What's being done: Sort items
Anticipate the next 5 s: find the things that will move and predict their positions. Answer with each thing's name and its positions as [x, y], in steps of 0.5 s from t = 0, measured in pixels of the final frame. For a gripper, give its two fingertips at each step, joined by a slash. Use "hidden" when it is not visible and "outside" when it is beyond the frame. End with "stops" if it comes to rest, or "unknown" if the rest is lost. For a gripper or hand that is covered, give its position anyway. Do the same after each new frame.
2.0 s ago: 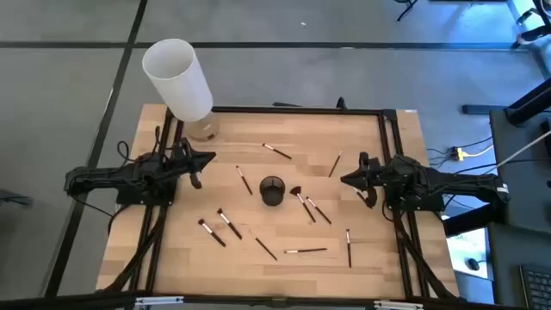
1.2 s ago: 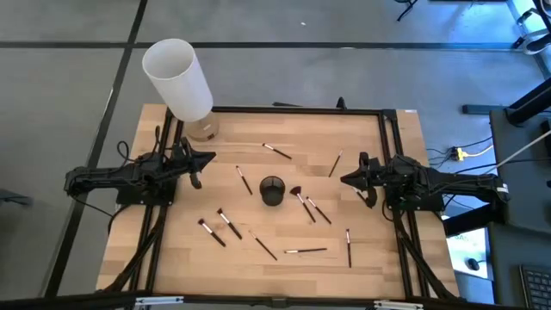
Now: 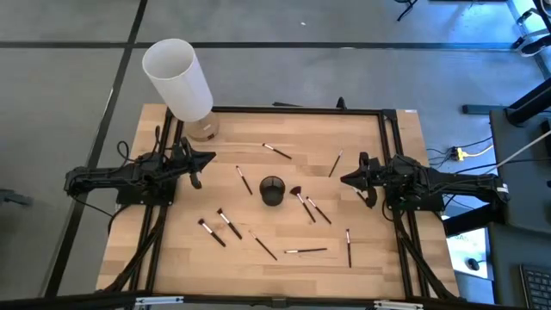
small black makeup brush: [360, 195] [360, 195] [360, 195] [360, 195] [360, 195] [360, 195] [360, 195] [360, 195] [334, 173] [292, 168] [273, 174]
robot's right gripper: [340, 182]/[340, 180] [340, 174]/[340, 173] [338, 164]/[338, 163] [335, 165]/[336, 163] [353, 164]/[354, 163] [347, 176]/[350, 173] [346, 182]/[351, 178] [346, 185]/[347, 183] [325, 162]/[325, 161] [282, 136]/[282, 136] [267, 170]/[267, 170]

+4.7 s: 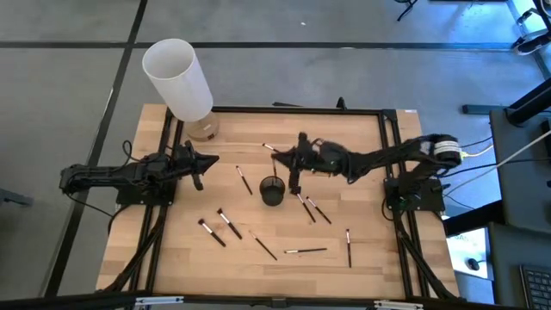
small black makeup brush: [275, 169] [271, 178] [269, 184] stops
black makeup brush with silver band: [277, 152] [277, 152] [277, 152] [277, 152] [277, 152] [277, 152] [278, 153] [281, 156] [283, 159] [286, 159] [289, 159]
robot's left gripper: [219, 157]/[219, 158] [220, 158]/[220, 158] [221, 158]/[221, 158] [222, 160]/[222, 160] [222, 160]/[222, 160] [222, 160]/[222, 160] [222, 160]/[222, 160] [222, 161]/[222, 161] [222, 162]/[222, 162] [223, 163]/[223, 163] [224, 168]/[224, 168]
robot's right gripper: [271, 156]/[271, 156] [266, 177]/[267, 175] [261, 148]/[264, 141] [261, 138]/[265, 131] [260, 141]/[264, 135] [262, 143]/[265, 138] [274, 151]/[276, 146] [282, 156]/[284, 150] [282, 162]/[284, 156] [291, 160]/[291, 159] [289, 150]/[289, 150]

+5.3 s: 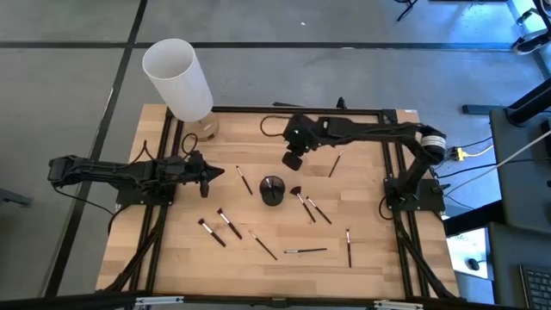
black makeup brush with silver band: hidden [327, 135] [327, 135] [331, 134] [328, 132] hidden hidden [270, 183] stops
robot's right gripper: [288, 145]/[289, 145] [321, 122]/[327, 119] [326, 124]/[332, 122] [326, 124]/[327, 124] [320, 119]/[320, 119] [269, 146]/[269, 145] [252, 174]/[252, 173] [255, 179]/[255, 178] [266, 181]/[267, 178] [281, 154]/[286, 147] [320, 141]/[325, 139]

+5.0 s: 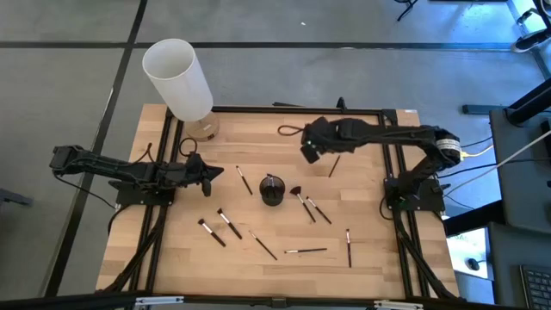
thin fine-tipped makeup brush: [336, 164] [336, 164] [336, 164] [336, 164] [337, 164] [334, 163] [330, 162] [319, 161] [308, 160] [305, 164] [305, 169]
robot's right gripper: [320, 141]/[325, 139] [335, 143]/[342, 140] [339, 145]/[346, 145] [341, 147]/[343, 147] [340, 147]/[343, 147] [340, 147]/[340, 147] [323, 138]/[323, 138] [298, 137]/[298, 137] [294, 146]/[296, 143] [289, 163]/[290, 158] [279, 164]/[280, 159]

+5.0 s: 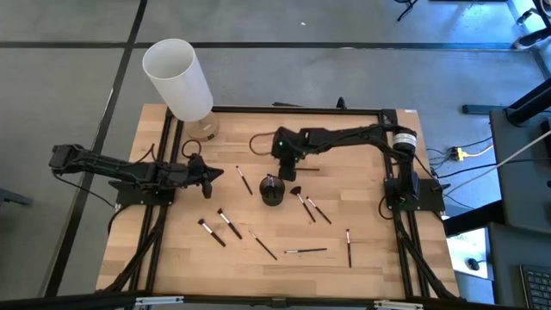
thin fine-tipped makeup brush: [305, 169] [303, 172] [306, 177] [305, 170] [283, 166] [272, 180] [268, 188] stops
robot's left gripper: [224, 172]/[224, 172] [221, 164]/[221, 164] [219, 159]/[219, 159] [220, 162]/[220, 162] [220, 161]/[220, 161] [218, 158]/[218, 158] [221, 164]/[221, 164] [222, 166]/[222, 166] [223, 156]/[223, 156] [225, 155]/[225, 155] [226, 159]/[226, 159]
robot's right gripper: [279, 164]/[280, 159] [282, 173]/[282, 165] [287, 177]/[287, 174] [285, 165]/[285, 165] [278, 149]/[278, 149] [265, 167]/[265, 167] [262, 175]/[264, 169] [300, 167]/[302, 163] [306, 179]/[306, 178] [307, 173]/[310, 170] [311, 189]/[313, 186]

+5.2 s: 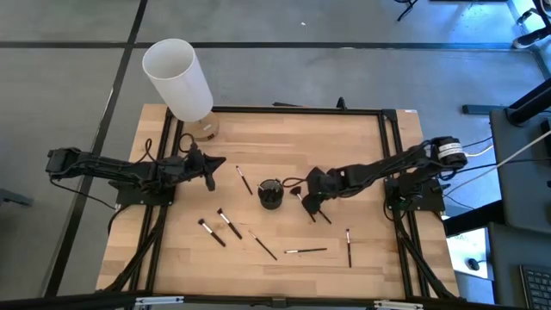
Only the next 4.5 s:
slim black and silver makeup brush: [319, 210] [319, 210] [318, 207] [291, 173] [280, 180] [271, 186] stops
fan makeup brush: [302, 202] [302, 202] [302, 202] [302, 202] [302, 202] [302, 203] [303, 204] [304, 206] [304, 202] [300, 177]
robot's right gripper: [309, 196]/[311, 193] [304, 200]/[307, 197] [307, 194]/[307, 194] [286, 155]/[286, 155] [266, 168]/[266, 168] [267, 171]/[272, 165] [298, 167]/[304, 164] [294, 192]/[299, 188] [296, 201]/[296, 201] [293, 167]/[293, 167]

